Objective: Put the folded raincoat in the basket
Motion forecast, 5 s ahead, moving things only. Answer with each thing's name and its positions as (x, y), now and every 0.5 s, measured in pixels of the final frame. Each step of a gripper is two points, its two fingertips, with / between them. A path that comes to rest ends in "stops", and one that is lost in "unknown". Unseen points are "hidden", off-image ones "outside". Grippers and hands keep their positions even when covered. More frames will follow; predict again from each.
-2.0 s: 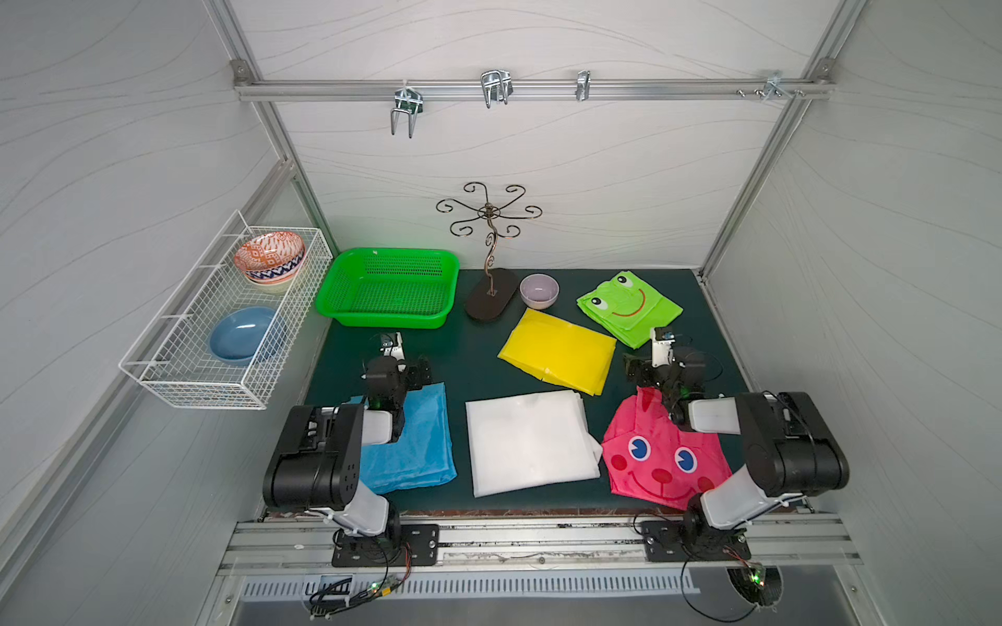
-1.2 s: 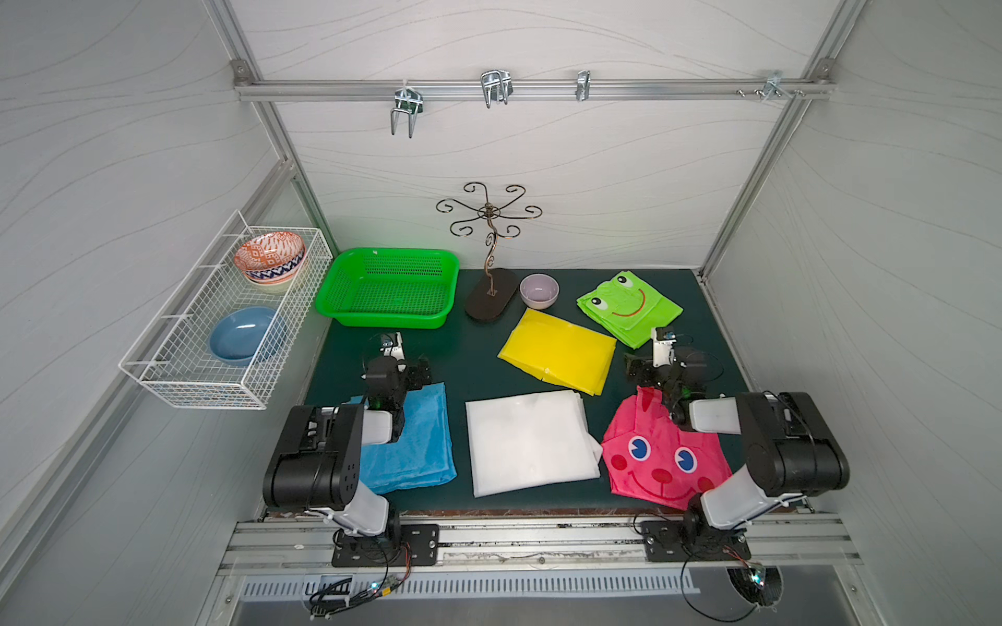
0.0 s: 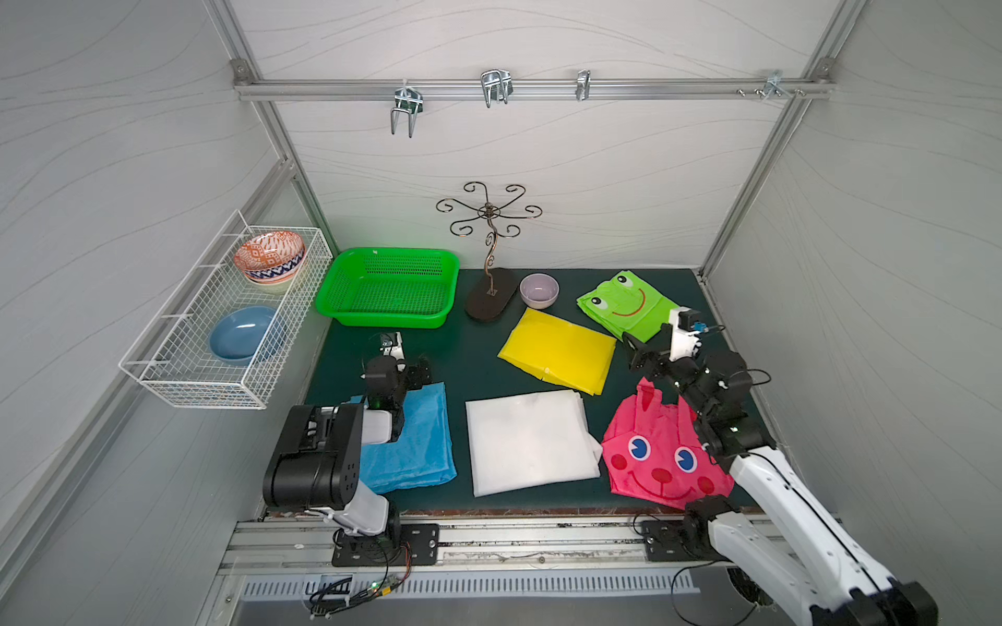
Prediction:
green plastic basket: (388, 286) (388, 286) (388, 286) (389, 288) (401, 306) (405, 318) (424, 330) (445, 340) stops
robot's left gripper: (389, 359)/(425, 356) (405, 330)/(445, 330) (422, 305)/(459, 301) (434, 302)/(467, 310) (454, 340)/(480, 345) (467, 351)/(495, 353) (475, 367)/(503, 366) (512, 372)/(540, 369) (500, 343)/(533, 342) (563, 325)/(594, 330) (561, 342)/(590, 347)
robot's right gripper: (627, 333)/(664, 326) (628, 360)/(663, 370) (596, 377)/(629, 377) (587, 381)/(618, 380) (577, 385)/(604, 383) (564, 388)/(592, 387) (559, 385)/(588, 387) (583, 371)/(613, 383) (614, 365)/(635, 383) (614, 357)/(632, 377) (612, 358)/(627, 378)

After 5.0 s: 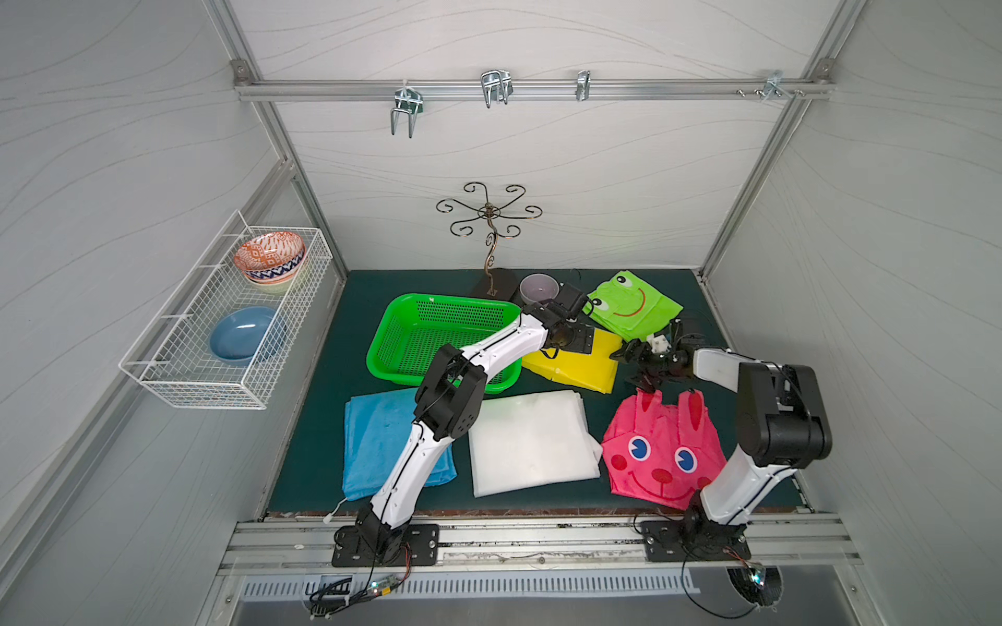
robot's left gripper: (562, 340)/(591, 345) (555, 351)/(583, 352) (558, 352)/(585, 353) (557, 352)/(585, 352) (559, 351)/(586, 351) (563, 327)/(589, 341) (570, 340)/(582, 374) (568, 349)/(576, 384) (569, 345)/(575, 367) (572, 356)/(572, 358) (575, 350)/(575, 352)
robot's right gripper: (612, 356)/(628, 376) (608, 357)/(622, 377) (600, 355)/(612, 375) (596, 356)/(607, 376) (596, 374)/(599, 382) (602, 362)/(602, 363) (604, 356)/(604, 357) (598, 353)/(598, 355) (597, 350)/(597, 351) (597, 347)/(604, 366) (602, 345)/(611, 379)

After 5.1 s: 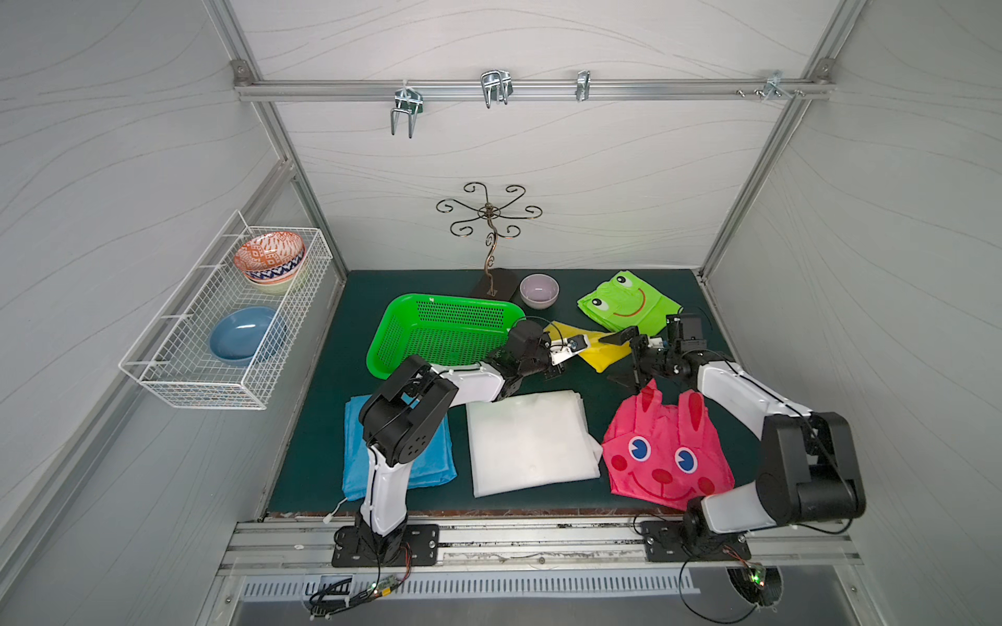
yellow folded raincoat: (586, 346) (583, 347) (581, 344) (583, 341) (586, 340) (589, 340) (596, 337) (584, 323) (534, 313) (482, 315) (449, 323)
robot's left gripper: (576, 348)/(576, 350) (577, 349)/(578, 351) (577, 349)/(578, 350) (576, 348)/(577, 350) (571, 343)/(578, 371) (567, 345)/(577, 377) (572, 345)/(574, 350) (565, 325)/(565, 328) (512, 321)/(513, 324) (451, 321)/(452, 323) (426, 323)/(427, 325)
robot's right gripper: (601, 341)/(609, 375) (594, 336)/(599, 361) (598, 338)/(603, 363) (601, 345)/(602, 346) (603, 341)/(603, 341) (608, 337)/(608, 337) (616, 332)/(616, 332) (613, 325)/(613, 325) (558, 306)/(558, 306) (500, 307)/(500, 307) (477, 328)/(477, 328)

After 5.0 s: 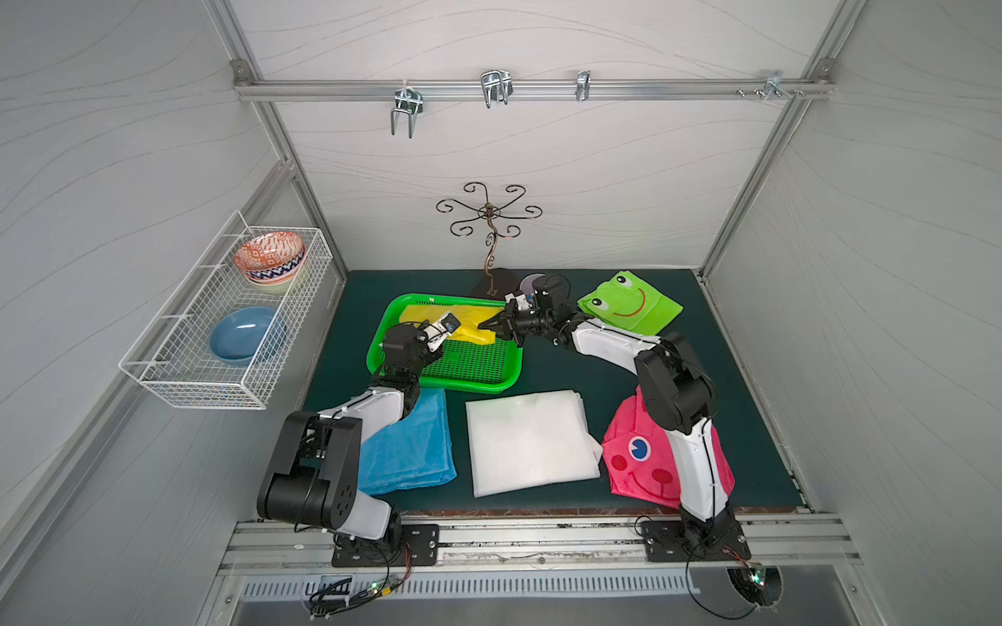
green plastic basket: (446, 340) (445, 343) (449, 343) (457, 343) (463, 344) (464, 343) (464, 343) (478, 343) (515, 344) (539, 344) (539, 344)
yellow folded raincoat: (449, 322) (449, 330) (451, 332) (452, 341) (454, 351) (459, 353) (463, 354) (478, 354) (514, 354) (535, 354) (535, 354)
robot's left gripper: (427, 322)/(428, 324) (417, 333)/(423, 340) (400, 315)/(430, 336) (402, 315)/(437, 334) (406, 294)/(442, 310) (396, 309)/(433, 310) (386, 322)/(423, 319) (383, 324)/(420, 319) (401, 333)/(437, 321) (412, 362)/(444, 339) (436, 418)/(467, 400)
robot's right gripper: (479, 327)/(479, 327) (472, 331)/(472, 331) (475, 331)/(475, 331) (480, 338)/(480, 338) (485, 336)/(493, 346) (503, 339)/(517, 350) (516, 347)/(541, 351) (537, 357)/(561, 358) (593, 348)/(617, 351) (607, 333)/(633, 338) (578, 423)/(601, 416)

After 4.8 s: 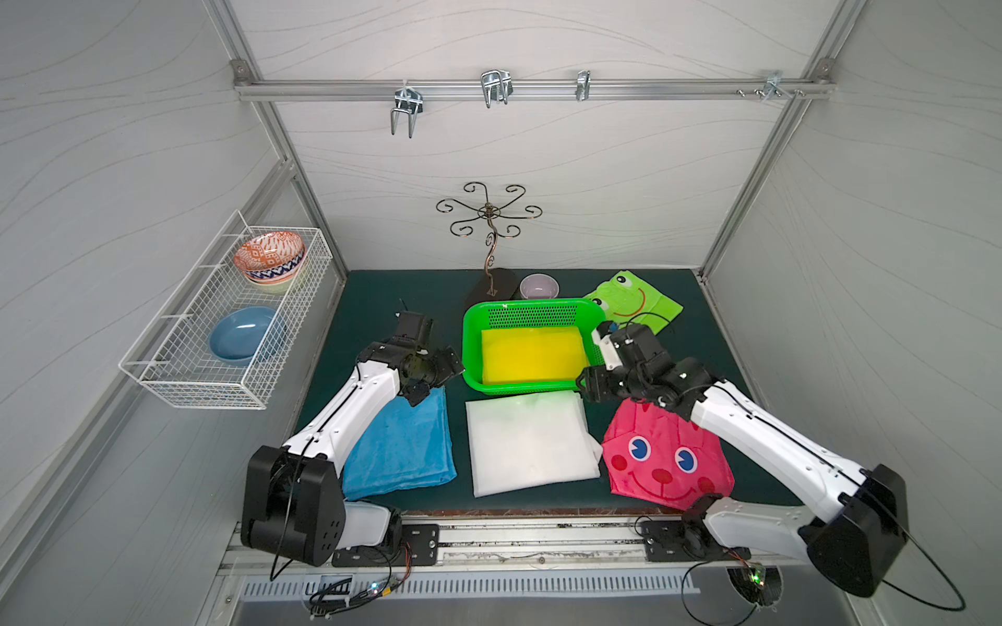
robot's left gripper: (431, 390)/(462, 368) (452, 450)/(482, 439) (447, 446)/(481, 444) (439, 437)/(472, 435) (481, 422)/(510, 423) (475, 438)/(504, 440) (468, 442)/(497, 443) stops
robot's right gripper: (579, 379)/(602, 375) (583, 452)/(604, 448) (573, 473)/(585, 472) (580, 456)/(599, 458) (578, 428)/(597, 432) (573, 416)/(590, 419) (564, 412)/(574, 415) (573, 409)/(588, 413) (558, 404)/(573, 403) (561, 416)/(572, 417) (566, 423)/(575, 432)

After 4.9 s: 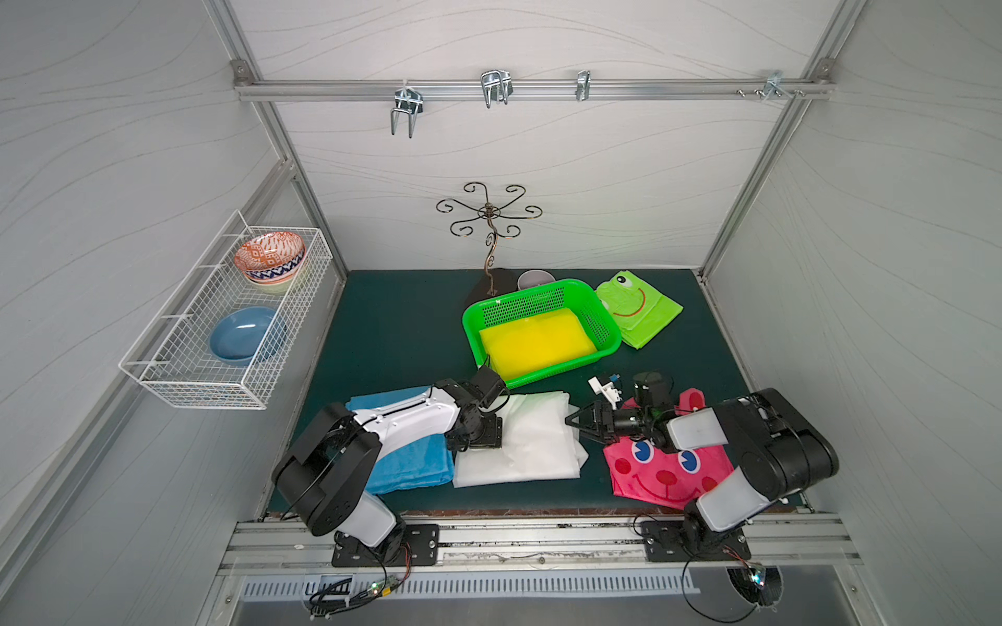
white folded raincoat: (520, 440) (520, 440) (520, 440) (528, 434) (535, 429) (544, 420) (552, 399) (540, 391) (501, 351) (508, 335) (519, 330)
robot's left gripper: (468, 444)/(497, 443) (468, 444)/(497, 443) (468, 444)/(497, 442) (467, 443)/(497, 442) (465, 438)/(503, 436) (449, 418)/(487, 411) (445, 407)/(483, 400) (433, 417)/(465, 396) (404, 409)/(438, 384) (422, 398)/(451, 373) (438, 400)/(468, 378)
robot's right gripper: (567, 423)/(576, 431) (550, 425)/(559, 432) (552, 425)/(562, 431) (555, 416)/(559, 419) (561, 408)/(561, 408) (567, 390)/(567, 390) (564, 360)/(564, 360) (548, 353)/(548, 353) (507, 322)/(507, 322) (533, 298)/(533, 298) (554, 309)/(554, 309)

